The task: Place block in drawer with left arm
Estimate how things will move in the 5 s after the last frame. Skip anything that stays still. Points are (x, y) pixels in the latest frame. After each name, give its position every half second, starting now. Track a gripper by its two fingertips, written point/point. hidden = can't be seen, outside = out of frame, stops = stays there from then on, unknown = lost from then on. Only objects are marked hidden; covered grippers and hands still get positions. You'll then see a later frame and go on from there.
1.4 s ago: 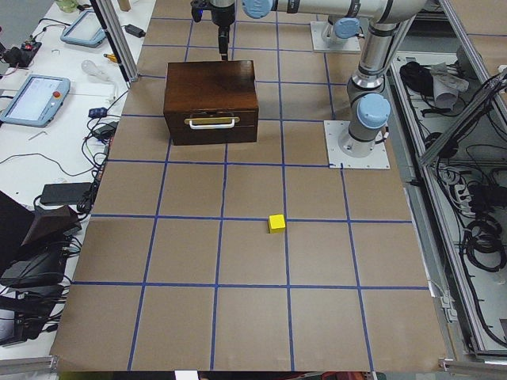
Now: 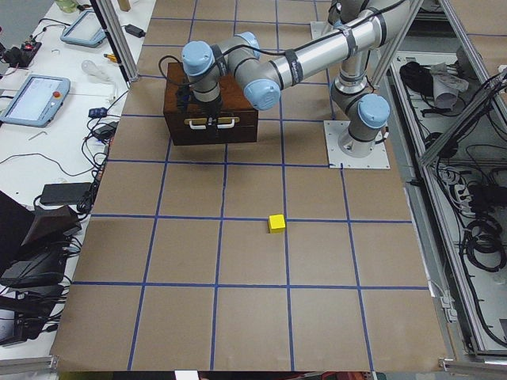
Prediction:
robot's left gripper: (216, 136)/(218, 115) (217, 146)/(218, 124) (218, 147)/(219, 125) (218, 147)/(219, 125) (219, 146)/(219, 124) (219, 146)/(219, 124) (218, 148)/(218, 126) (217, 153)/(218, 132) (216, 154)/(218, 132) (216, 155)/(217, 134) (218, 163)/(218, 141)

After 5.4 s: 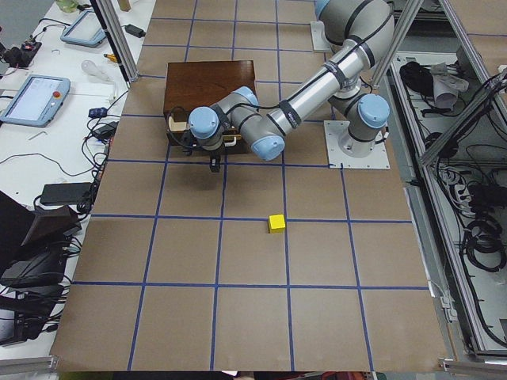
wooden drawer with white handle: (212, 127) (212, 132) (212, 134) stops
robot's left gripper: (218, 167)/(219, 145) (217, 172)/(218, 149) (215, 178)/(217, 155) (216, 181)/(217, 158) (215, 176)/(216, 153) (221, 170)/(227, 146) (241, 187)/(256, 166) (255, 209)/(276, 194) (260, 221)/(283, 214) (264, 222)/(287, 218) (267, 224)/(290, 220)

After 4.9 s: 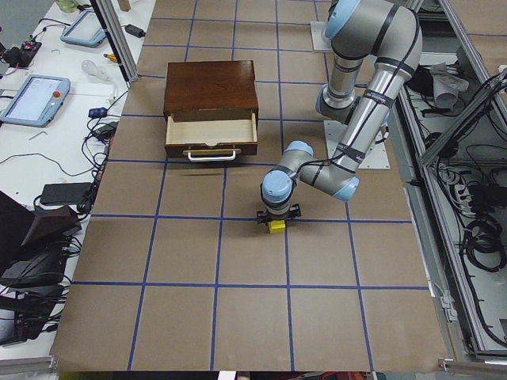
yellow block: (276, 223) (276, 223) (276, 223) (277, 224) (277, 224) (268, 216) (254, 206) (222, 159) (213, 142) (207, 130) (208, 127)
robot's left gripper: (267, 224)/(291, 219) (266, 223)/(289, 220) (265, 226)/(288, 224) (267, 227)/(287, 224) (270, 227)/(283, 225) (268, 227)/(282, 225) (245, 206)/(260, 205) (215, 161)/(231, 161) (199, 127)/(214, 126) (199, 127)/(213, 126) (204, 131)/(218, 130)

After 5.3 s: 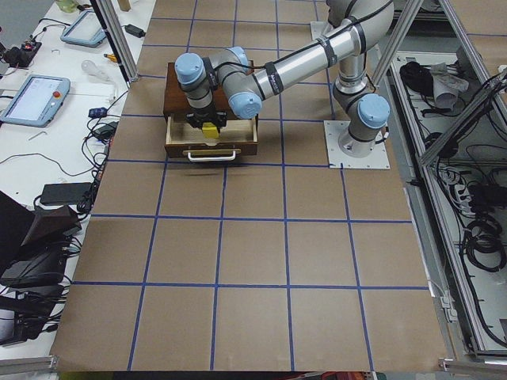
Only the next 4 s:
robot's left gripper: (206, 133)/(219, 132) (209, 134)/(223, 133) (205, 131)/(227, 129) (207, 114)/(230, 106) (216, 89)/(233, 75) (225, 70)/(234, 53) (225, 60)/(227, 43) (227, 62)/(228, 46) (227, 64)/(228, 48)

